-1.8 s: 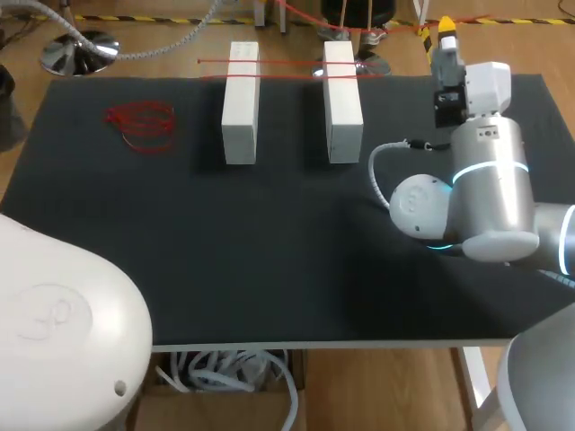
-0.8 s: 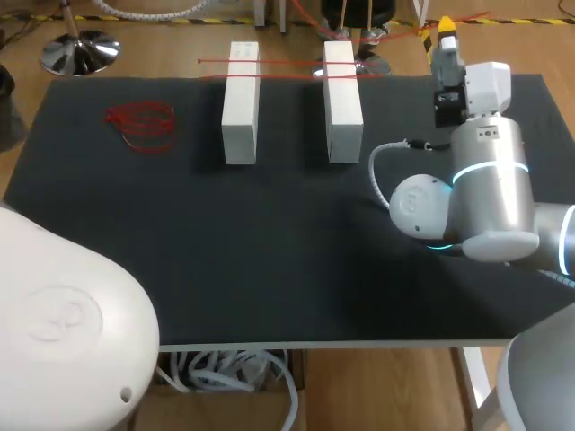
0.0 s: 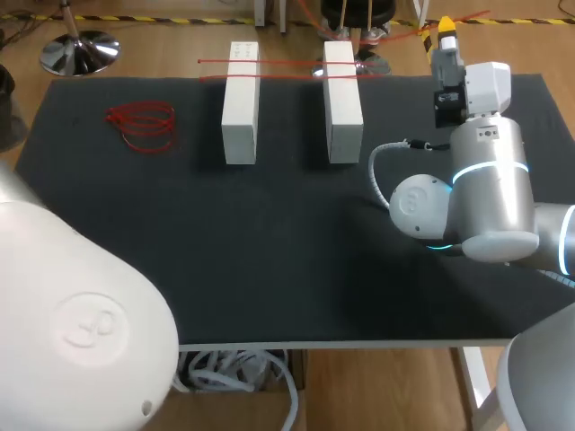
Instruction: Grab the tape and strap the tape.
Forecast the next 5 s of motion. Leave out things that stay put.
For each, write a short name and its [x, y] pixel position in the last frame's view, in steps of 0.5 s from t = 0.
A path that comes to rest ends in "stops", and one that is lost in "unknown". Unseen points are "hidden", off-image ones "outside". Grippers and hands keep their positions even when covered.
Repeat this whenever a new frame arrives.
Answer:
red wire: [358, 41] [359, 42] [359, 42] [356, 42] [356, 43] [362, 48] [363, 49] [364, 53] [365, 55] stops

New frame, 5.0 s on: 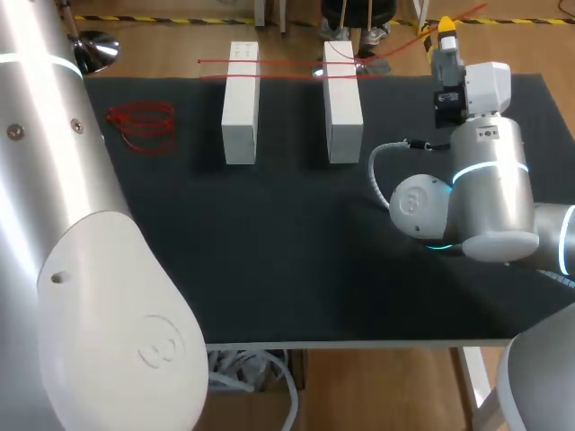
robot's right gripper: [446, 26] [445, 27] [433, 11] [429, 3] [422, 2] outside outside outside outside outside outside

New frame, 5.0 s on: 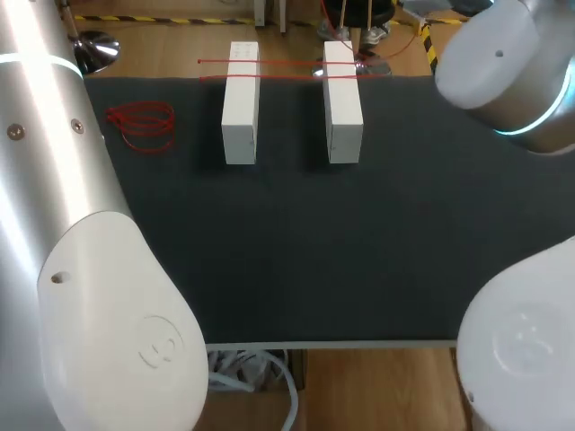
red wire: [363, 56] [361, 55] [351, 48] [343, 36] hidden hidden hidden hidden hidden hidden hidden

